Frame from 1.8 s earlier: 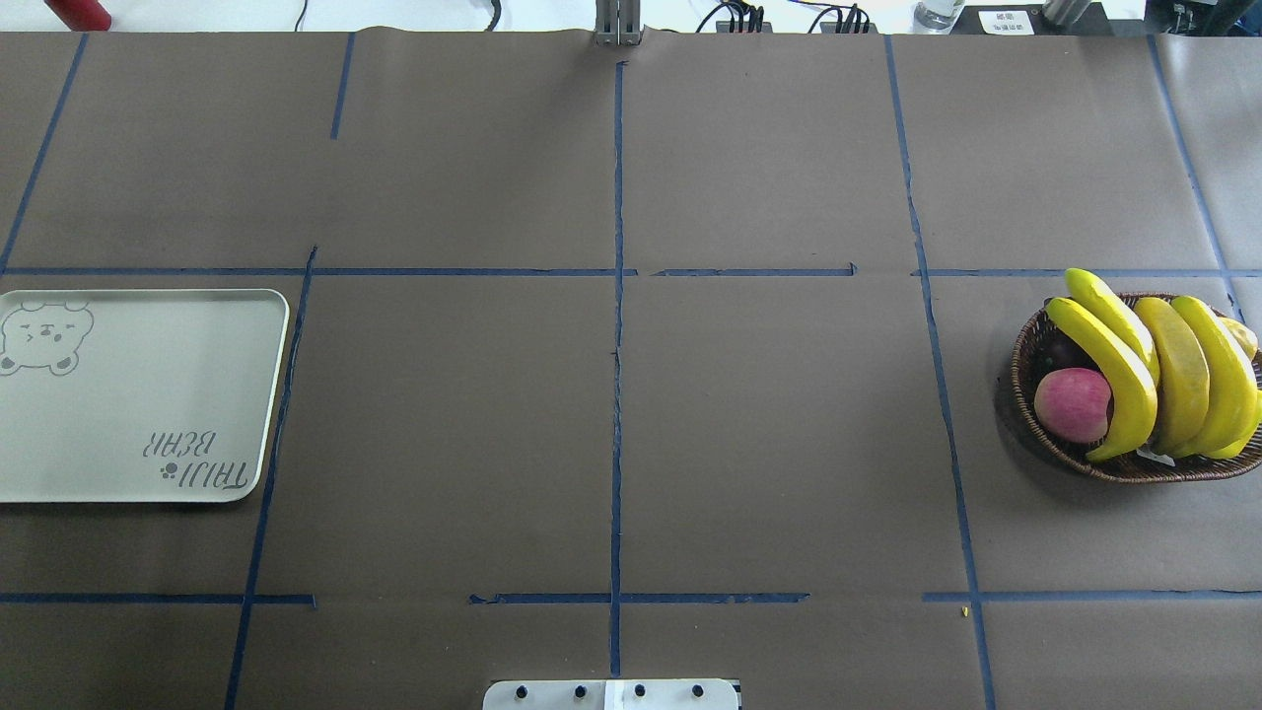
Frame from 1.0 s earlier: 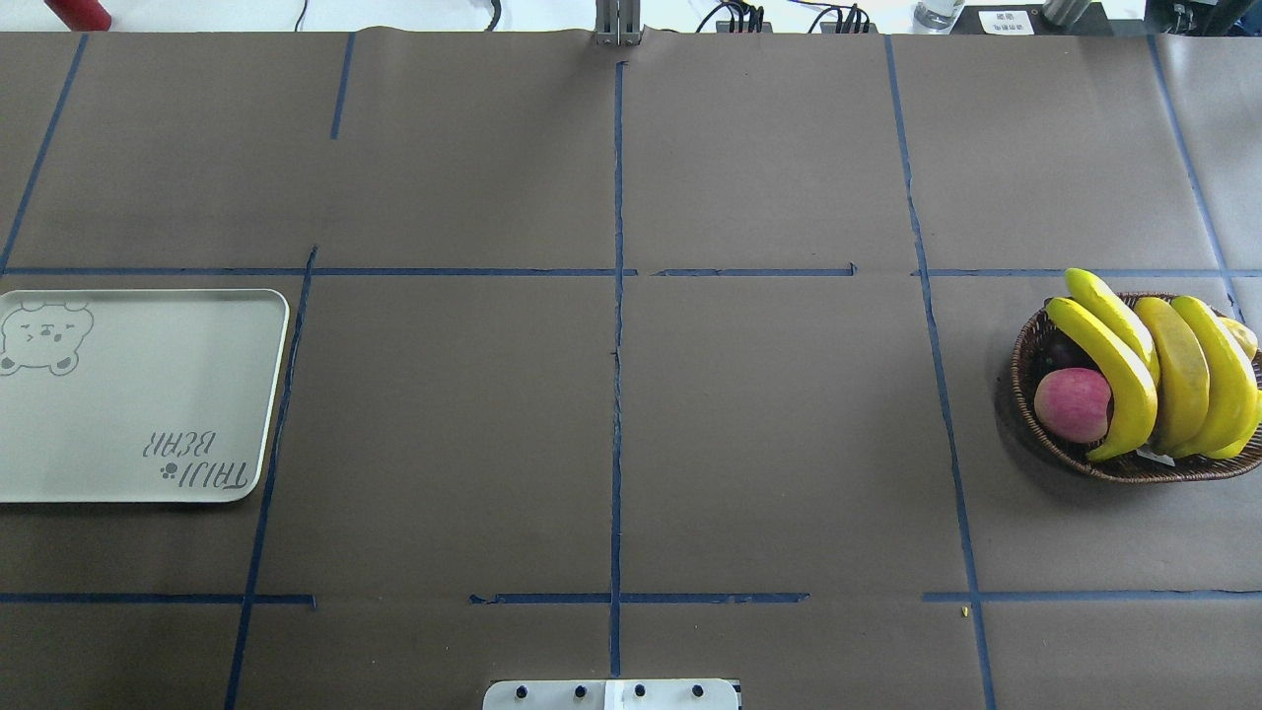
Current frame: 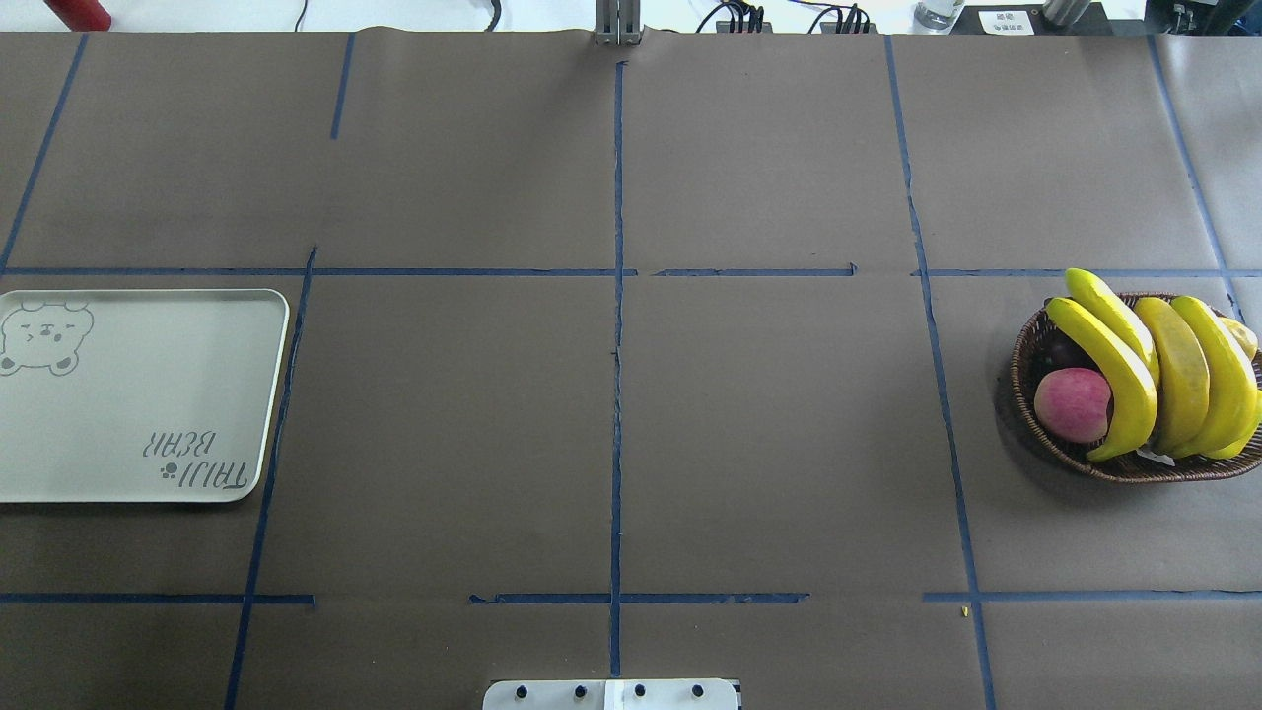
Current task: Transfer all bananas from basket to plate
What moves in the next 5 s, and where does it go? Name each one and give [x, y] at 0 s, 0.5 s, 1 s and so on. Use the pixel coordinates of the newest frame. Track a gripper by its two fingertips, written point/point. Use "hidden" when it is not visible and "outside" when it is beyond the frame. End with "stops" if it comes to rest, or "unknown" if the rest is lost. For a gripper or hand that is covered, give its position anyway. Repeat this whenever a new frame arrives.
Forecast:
robot's right gripper: outside outside outside outside outside [1252, 367]/outside [1233, 385]/outside [1220, 386]/outside [1218, 387]/outside [1215, 385]/[1260, 393] [1219, 386]/[1242, 389]

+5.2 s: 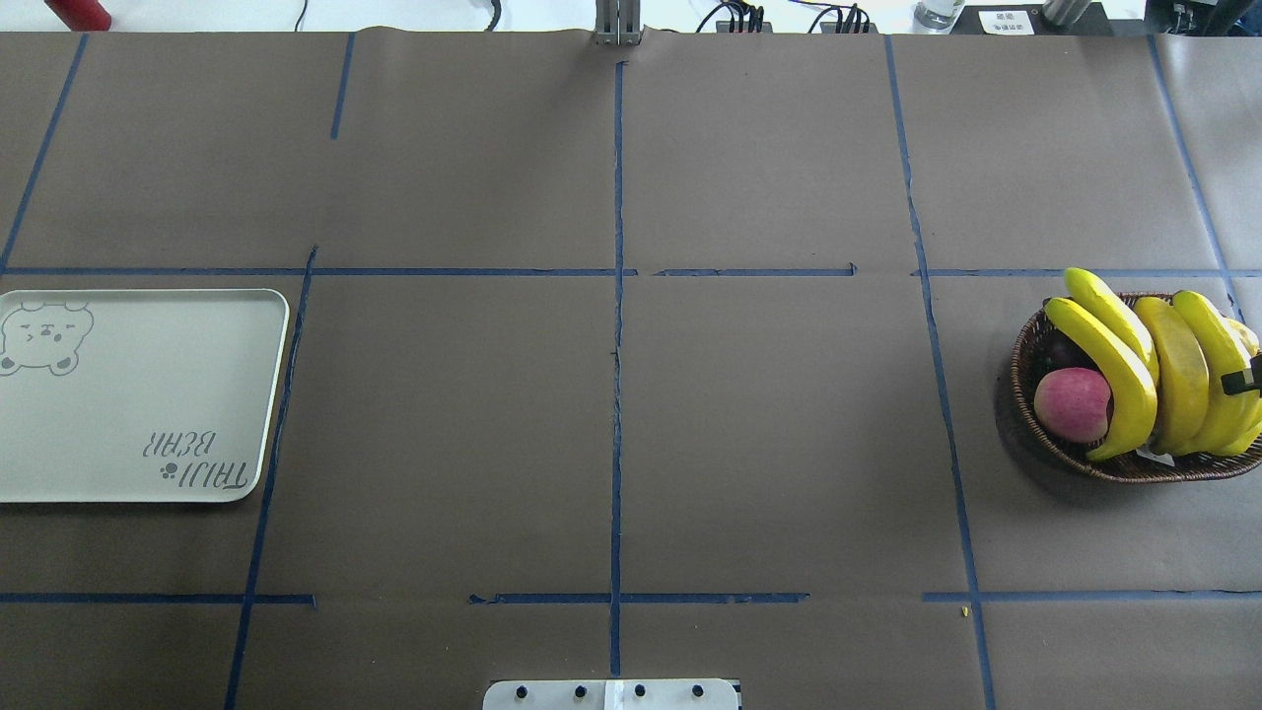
bright yellow banana: [1219, 373] [1248, 360] hidden [1254, 233] [1042, 199] [881, 217] [771, 256] [668, 298] [653, 309] [649, 316] [645, 320]
robot's left gripper: outside outside outside outside outside [75, 189]/[139, 156] [314, 208]/[380, 156] [454, 229]/[523, 169] [561, 250]/[630, 193] [595, 273]/[663, 220] [618, 293]/[682, 246]
robot's right gripper: [1221, 386]/[1244, 389] outside outside outside [1028, 202]/[1046, 210] [818, 252]/[840, 257] [707, 310]/[730, 311] [665, 321]/[691, 321] [647, 336]/[675, 335] stops

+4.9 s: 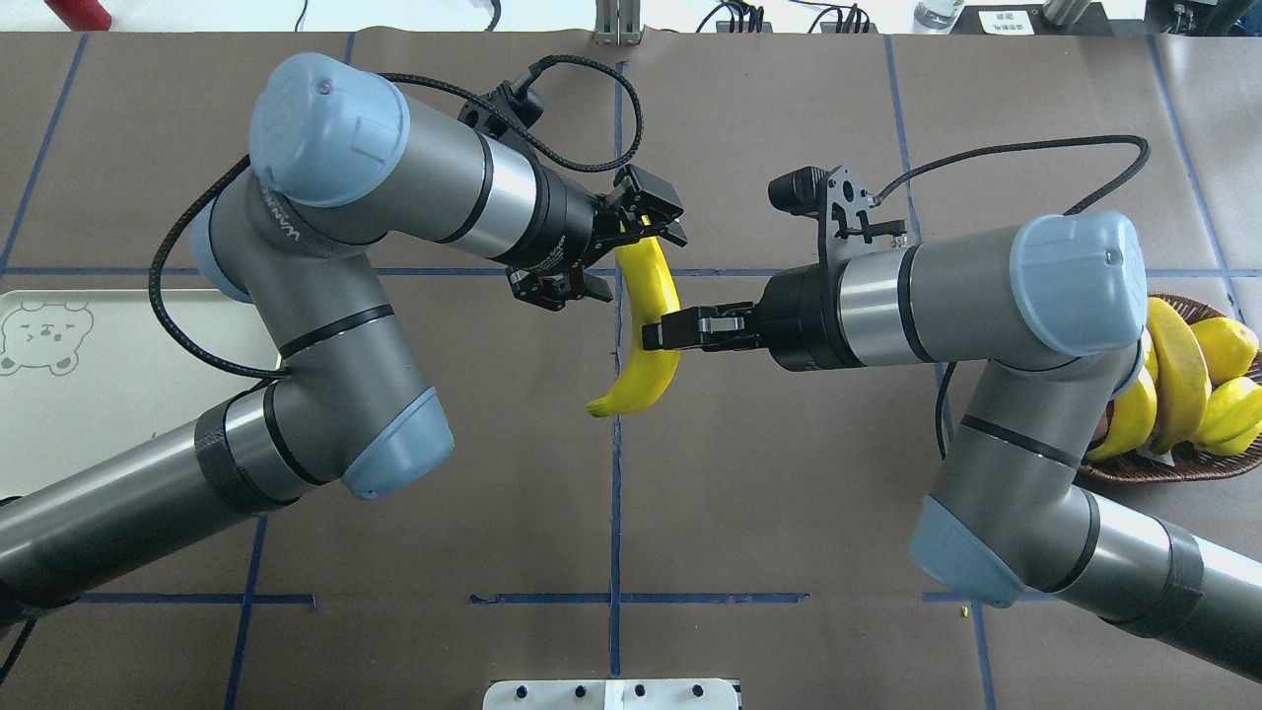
bright yellow banana: [647, 321] [640, 314] [633, 307] [577, 292] [442, 289] [259, 324] [76, 358] [24, 363] [9, 370] stops
robot's left gripper: [613, 292]/[680, 243] [641, 284]/[670, 262] [637, 274]/[664, 253] [577, 251]/[605, 233] [366, 238]/[393, 226] [142, 295]/[172, 286] [47, 339]/[78, 331] [16, 339]/[48, 331] outside/[30, 339] outside/[61, 316] [19, 289]/[103, 266]
robot's right gripper: [645, 338]/[672, 338] [645, 340]/[673, 339] [635, 338]/[698, 337] [645, 338]/[714, 336] [712, 313]/[786, 317] [812, 274]/[895, 287] [899, 286]/[983, 285] [922, 284]/[1005, 281] [923, 282]/[1006, 280] [945, 279]/[1028, 276] [1093, 318]/[1174, 300]

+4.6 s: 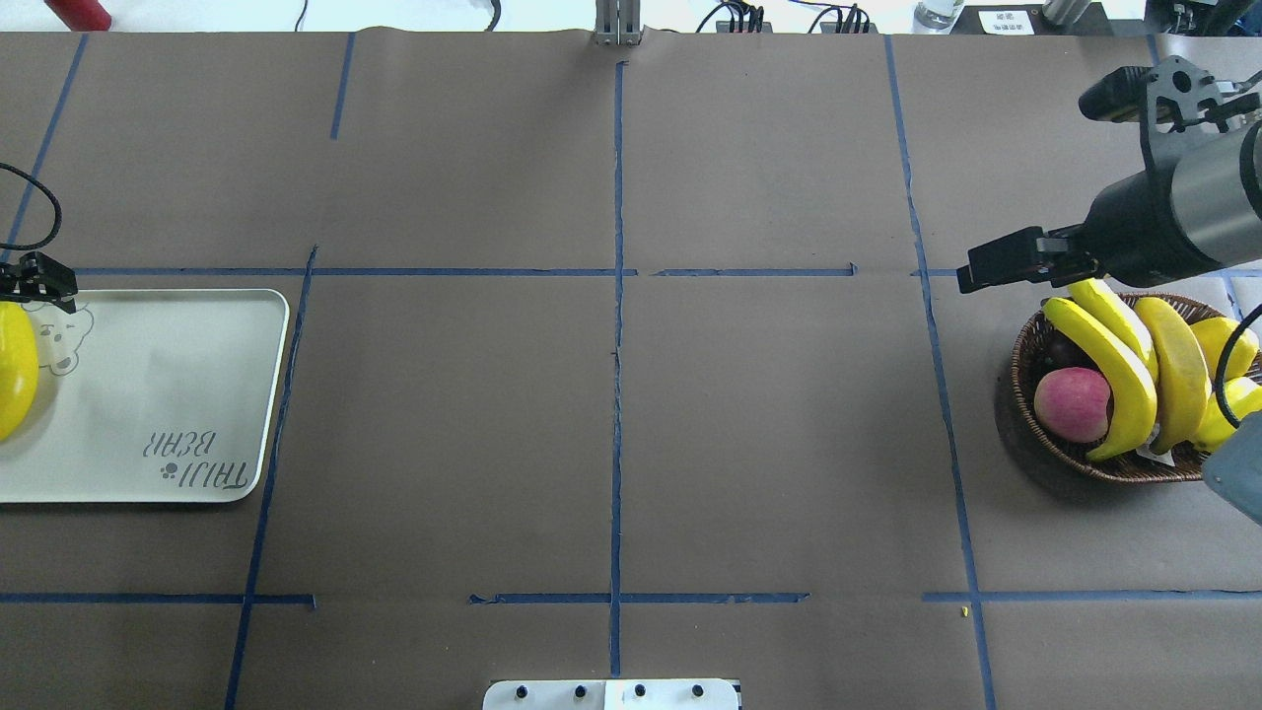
darker yellow banana: [1179, 373] [1179, 373] [1179, 373] [1179, 373] [1179, 373] [1179, 372] [1179, 370] [1180, 369] [1180, 370] [1181, 371] [1207, 343]
robot's left gripper: outside/[67, 307] [28, 282]/[113, 259] [93, 268]/[176, 240] [120, 270]/[202, 240] stops
robot's right gripper: [964, 284]/[1047, 278] [1122, 332]/[1202, 311] [1198, 365]/outside [1211, 378]/outside [1182, 386]/[1232, 374] [1170, 397]/[1223, 383] [1169, 403]/[1221, 389] [1168, 403]/[1220, 389] [1158, 397]/[1211, 381] [1160, 396]/[1212, 382] [1180, 380]/[1213, 372]

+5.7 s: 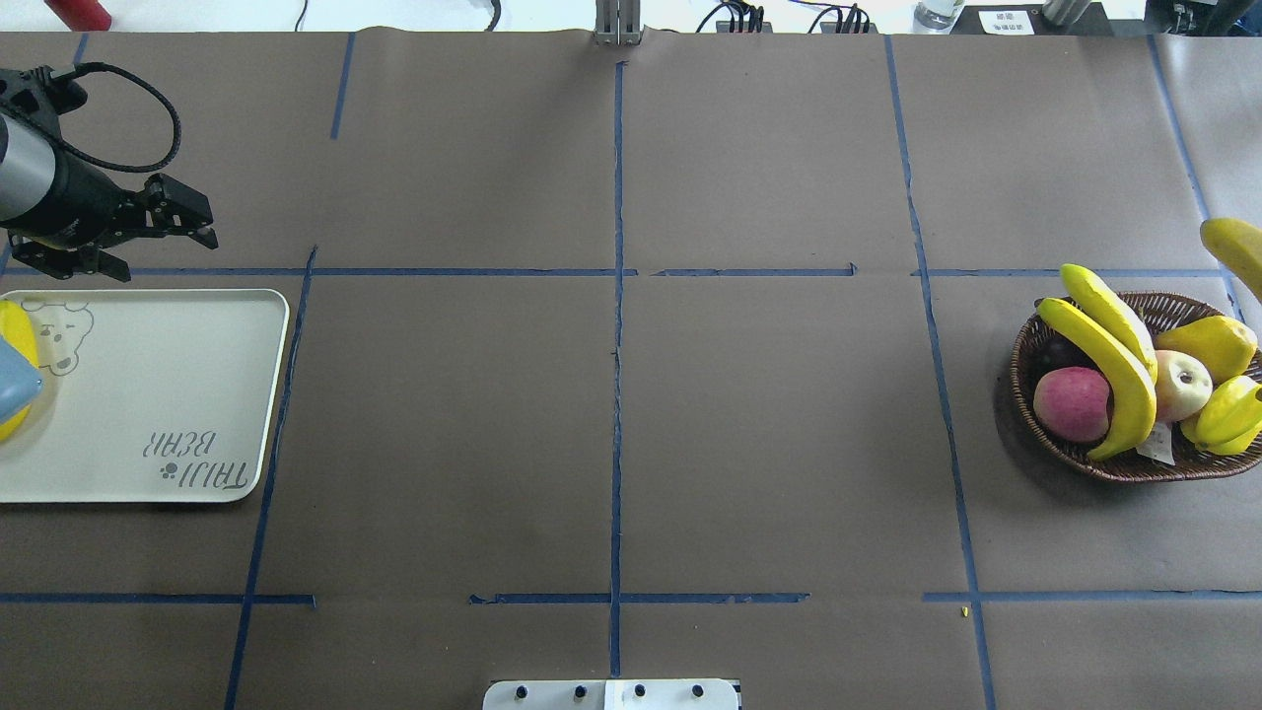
darker yellow banana: [1254, 292] [1165, 252] [861, 257] [701, 325] [640, 356] [631, 356] [633, 352] [628, 346] [504, 314] [252, 332] [119, 363]
robot's left gripper: [134, 271]/[215, 242] [232, 265]/[309, 231] [385, 254]/[451, 200] [500, 232]/[562, 164] [589, 296]/[650, 222] [622, 337]/[682, 268] [643, 314]/[666, 287] [633, 302]/[654, 276] [494, 277]/[515, 259] [258, 300]/[281, 289] [123, 339]/[149, 331]
robot's right gripper: outside [1073, 239]/[1103, 241] [842, 258]/[874, 264] [683, 349]/[716, 351] [619, 383]/[653, 383] [613, 381]/[648, 381] [614, 381]/[650, 381] [602, 377]/[682, 384] [641, 387]/[718, 394] [699, 390]/[772, 398] [712, 382]/[785, 392]

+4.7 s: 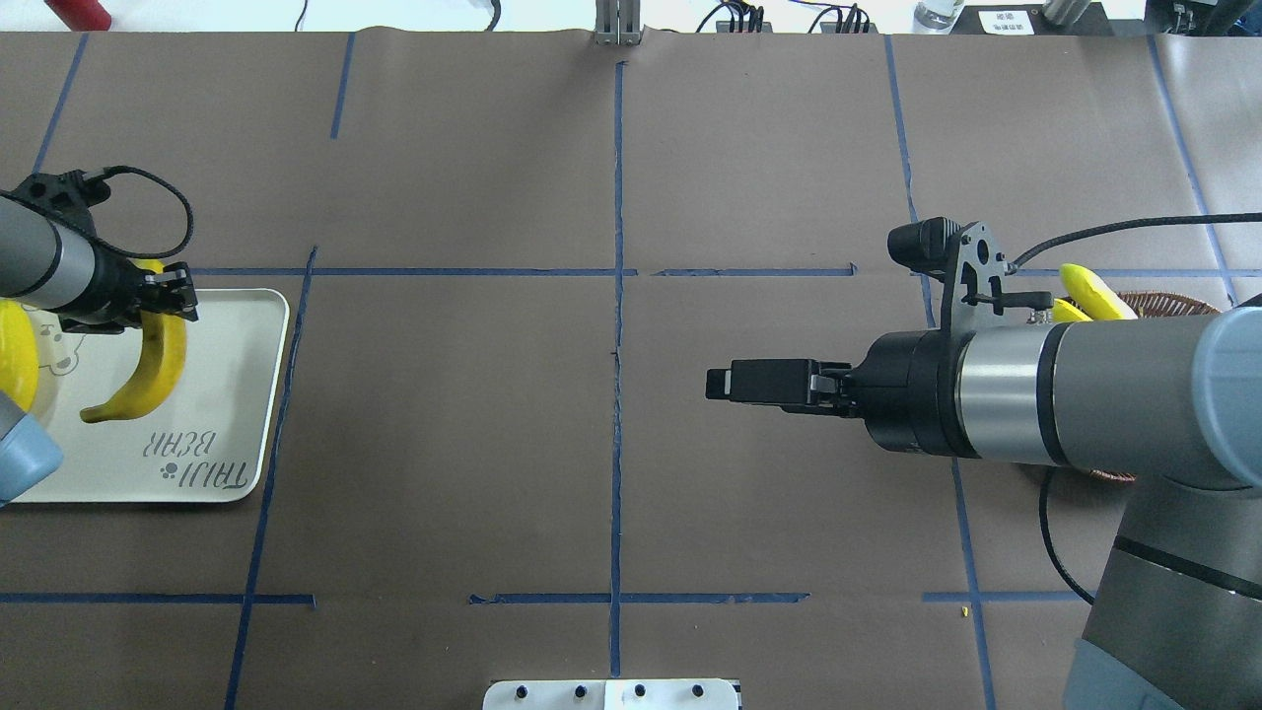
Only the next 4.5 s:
darker yellow banana: [152, 351] [88, 374] [71, 379] stops
robot's left gripper: [175, 321]/[200, 312] [95, 347]/[122, 338] [75, 346]/[103, 339] [46, 345]/[106, 339] [34, 310]/[119, 299] [78, 291]/[159, 269] [126, 299]/[203, 272] [146, 308]/[222, 281] stops
robot's right gripper: [709, 385]/[782, 394] [713, 381]/[786, 391] [713, 381]/[785, 390] [718, 375]/[791, 385] [796, 361]/[867, 375] [954, 383]/[1025, 387] [1096, 360]/[1150, 368] [1125, 373]/[1180, 381] [1109, 391]/[1166, 398] [1103, 392]/[1153, 397]

